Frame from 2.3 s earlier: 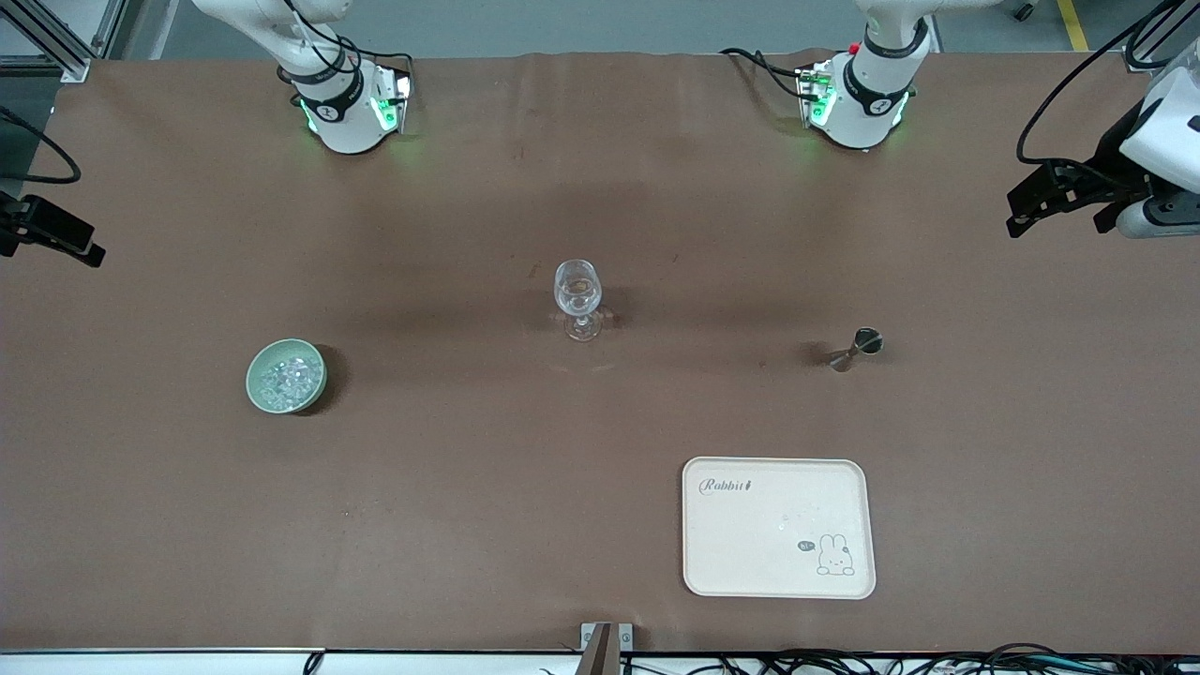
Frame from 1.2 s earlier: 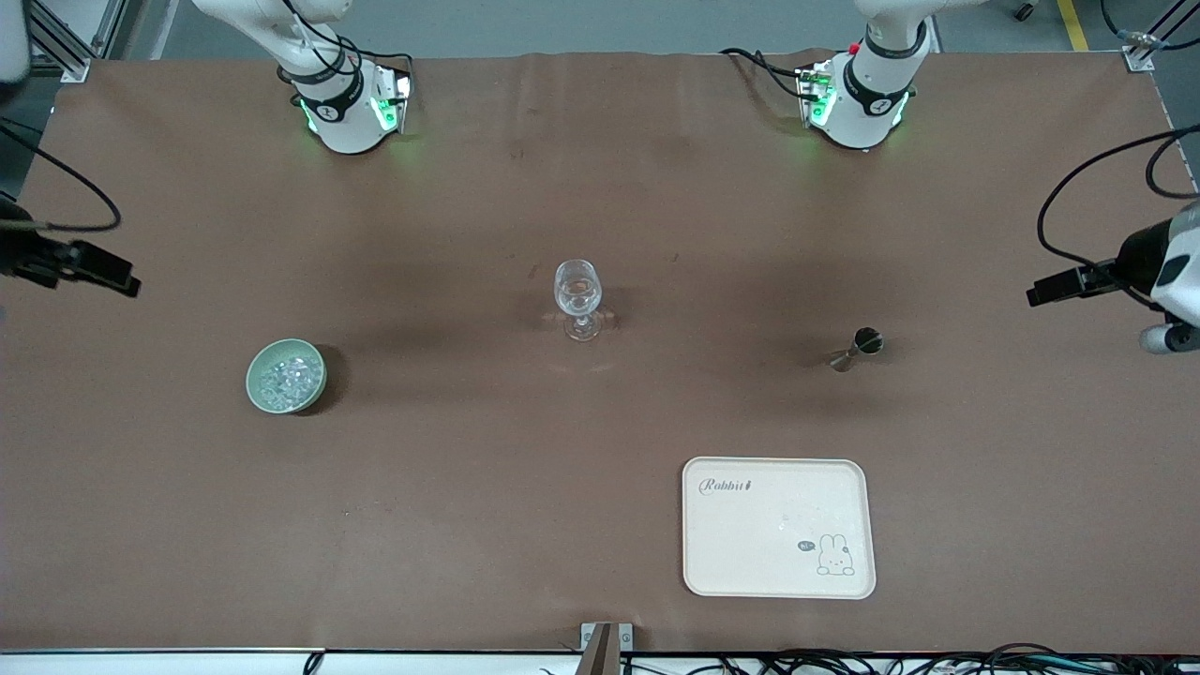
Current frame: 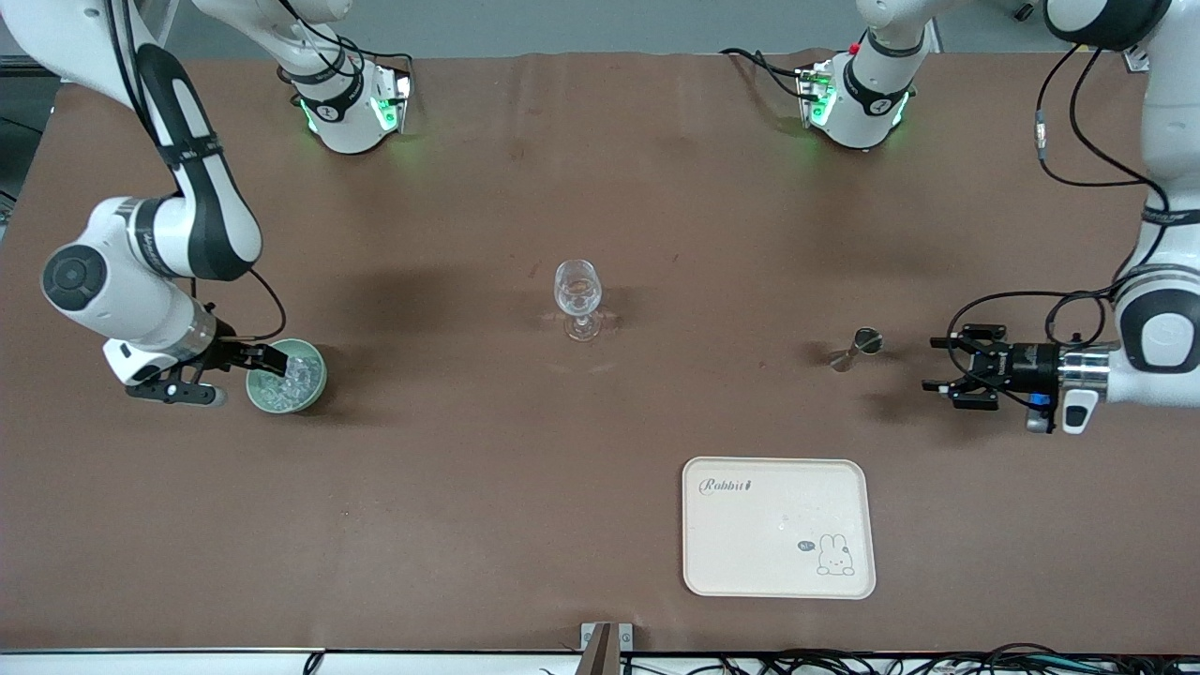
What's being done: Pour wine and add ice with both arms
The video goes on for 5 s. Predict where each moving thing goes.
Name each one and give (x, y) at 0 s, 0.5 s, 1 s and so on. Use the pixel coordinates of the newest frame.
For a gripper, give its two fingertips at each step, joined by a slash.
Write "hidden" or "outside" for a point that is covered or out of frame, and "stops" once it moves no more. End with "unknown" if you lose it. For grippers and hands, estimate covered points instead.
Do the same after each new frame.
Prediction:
metal jigger: (855, 349) (855, 349) (855, 349) (855, 349) (855, 349) (853, 350) (838, 356) (802, 353) (755, 349) (694, 335) (663, 316)
clear ice cube: (296, 369) (296, 369) (296, 369) (296, 369) (296, 369) (296, 369) (296, 369) (295, 369) (284, 369) (208, 361) (167, 329)
robot's left gripper: (923, 384)/(931, 344) (883, 387)/(887, 347) (861, 377)/(865, 343) (844, 367)/(848, 343) (842, 358)/(844, 347) (841, 360)/(843, 350) (827, 365)/(829, 354) (801, 357)/(803, 346) (744, 356)/(746, 344) (683, 345)/(686, 332) (628, 315)/(631, 302)
robot's right gripper: (228, 366)/(279, 371) (249, 365)/(291, 369) (264, 361)/(299, 364) (273, 360)/(304, 362) (275, 364)/(304, 366) (277, 364)/(302, 366) (279, 365)/(301, 366) (284, 366)/(296, 367) (273, 364)/(285, 365) (198, 353)/(213, 354) (108, 281)/(127, 283)

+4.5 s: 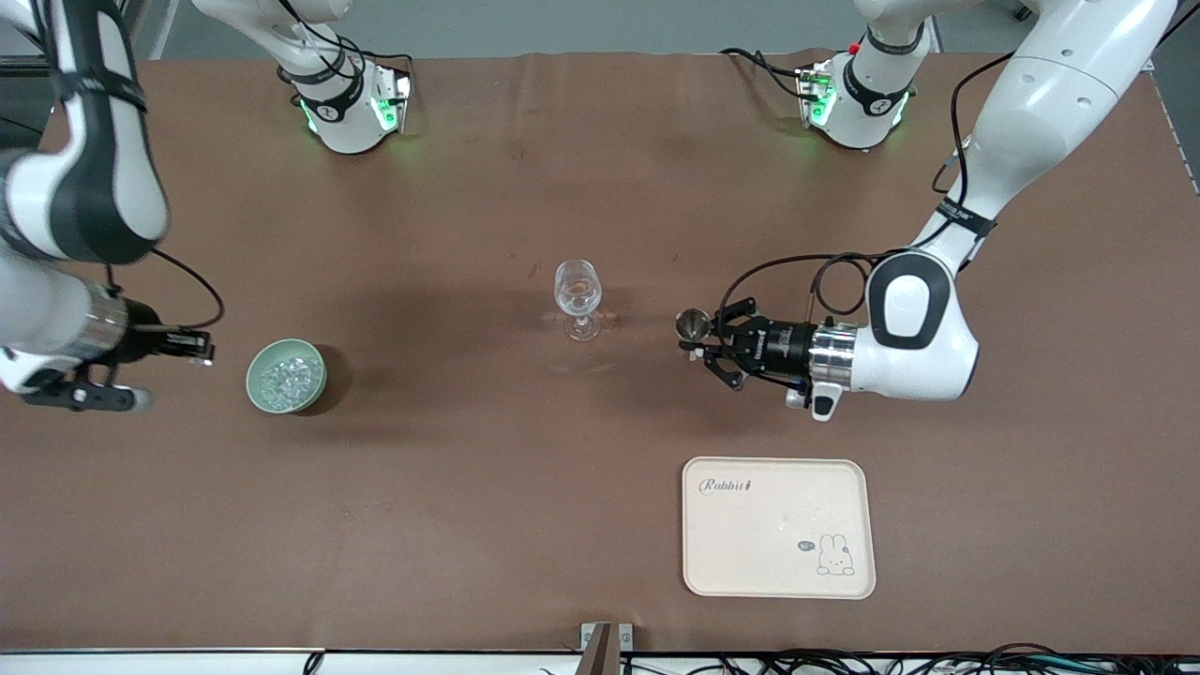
metal jigger: (690, 334) (661, 315) (632, 297) (603, 278) (593, 270) (590, 264) (603, 284) (650, 353) (738, 438) (783, 468) (802, 486)
clear ice cube: (203, 360) (165, 326) (127, 293) (89, 259) (90, 259) (90, 259) (92, 258) (114, 253) (266, 229) hidden (583, 272)
robot's left gripper: (680, 343)/(683, 330) (625, 312)/(628, 299) (610, 291)/(612, 278) (614, 287)/(616, 274) (609, 281)/(610, 269) (603, 278)/(606, 266) (600, 285)/(604, 273) (655, 367)/(657, 353) (736, 449)/(735, 434) (785, 475)/(783, 461) (795, 500)/(791, 487)
robot's right gripper: (191, 349)/(206, 350) (104, 276)/(123, 278) (86, 250)/(105, 251) (86, 249)/(105, 251) (87, 249)/(106, 251) (87, 249)/(106, 251) (88, 249)/(107, 250) (104, 246)/(123, 247) (272, 218)/(291, 220) (487, 208)/(503, 211) (569, 237)/(583, 239)

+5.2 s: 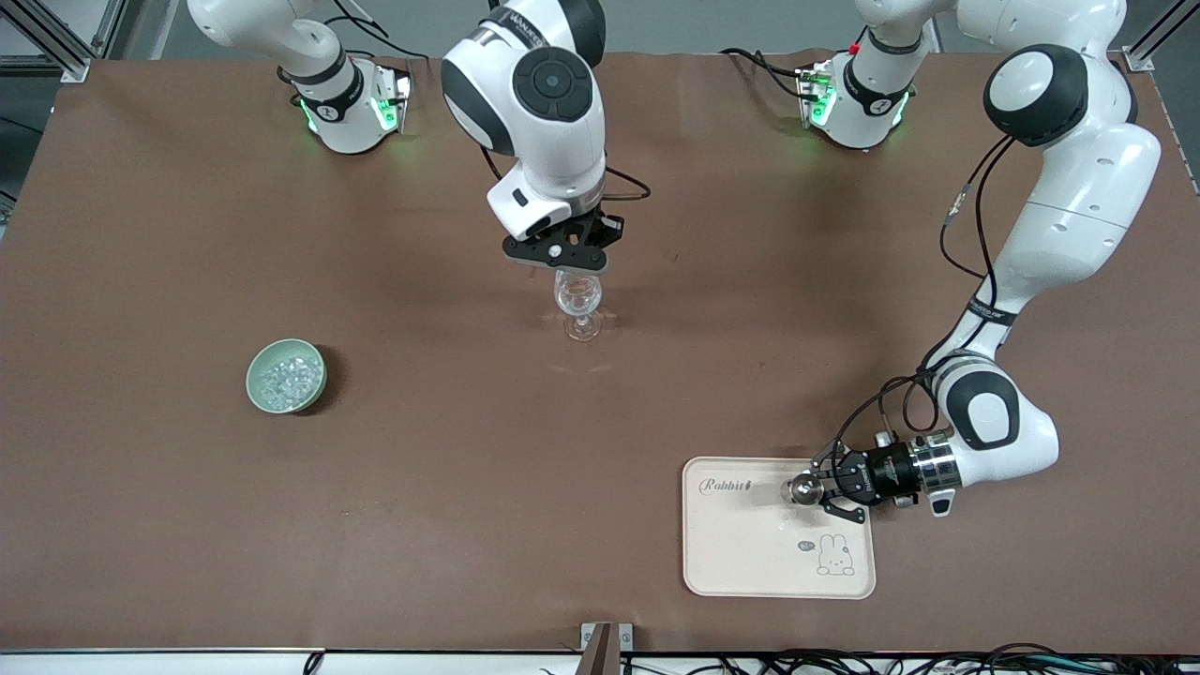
clear ice cube: (583, 272) (581, 289) stops
robot's left gripper: (793, 500)/(789, 487) (798, 503)/(793, 488) (808, 512)/(798, 482) (847, 527)/(829, 472) (907, 499)/(902, 442) (966, 451)/(986, 400) (1053, 357)/(1117, 335) (1048, 268)/(1133, 262) (1009, 216)/(1091, 212) (999, 207)/(1079, 204) (993, 207)/(1073, 206)
robot's right gripper: (569, 248)/(583, 250) (563, 262)/(578, 265) (563, 272)/(577, 274) (562, 272)/(576, 274) (563, 272)/(577, 275) (562, 273)/(578, 276) (556, 272)/(583, 277) (485, 275)/(547, 290) (325, 270)/(395, 288) (140, 269)/(217, 283) outside/(83, 254)

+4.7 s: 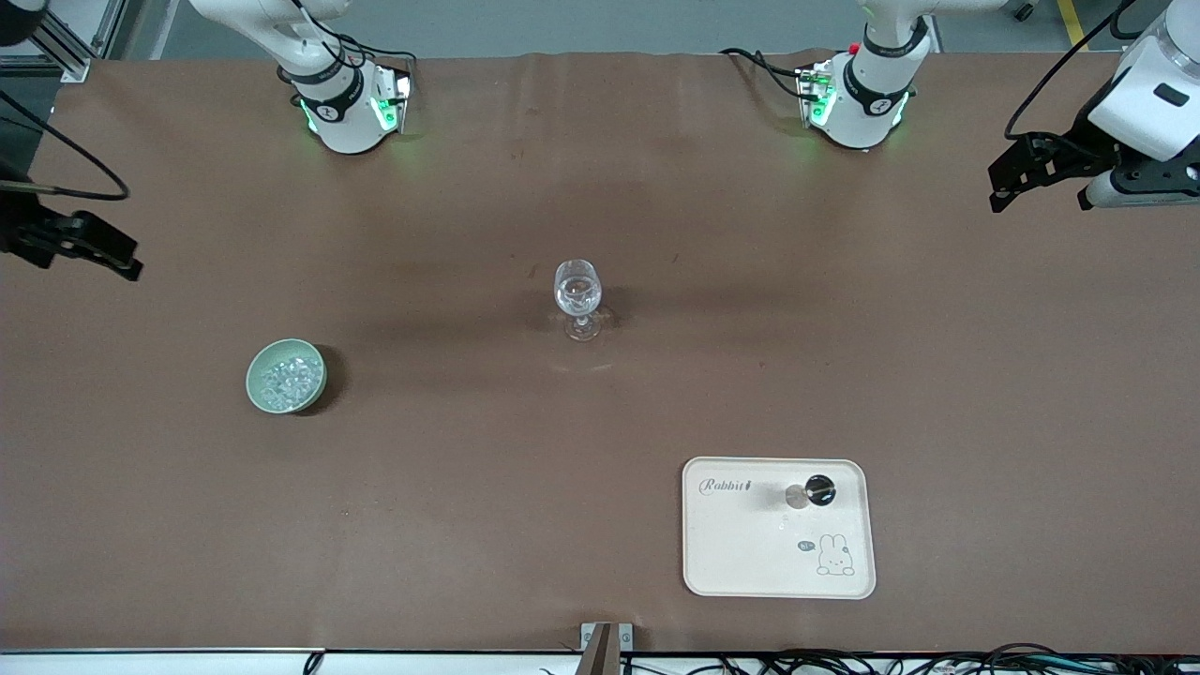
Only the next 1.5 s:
robot's right gripper: (56, 262)/(137, 274) outside/(64, 242) outside/(73, 244) outside/(74, 243)

